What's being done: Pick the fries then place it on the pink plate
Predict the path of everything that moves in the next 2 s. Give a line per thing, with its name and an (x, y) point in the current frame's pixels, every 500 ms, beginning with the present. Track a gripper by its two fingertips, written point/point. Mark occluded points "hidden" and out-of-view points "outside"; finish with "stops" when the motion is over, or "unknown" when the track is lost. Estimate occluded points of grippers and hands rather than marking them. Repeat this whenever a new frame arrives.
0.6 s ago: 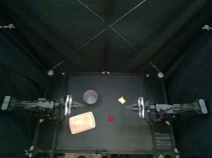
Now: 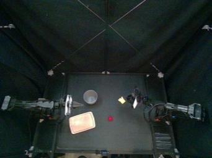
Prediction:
right gripper: (125, 98)/(125, 97) (124, 103)/(125, 101) (123, 103)/(122, 101) (124, 104)/(121, 100) (125, 103)/(121, 100)

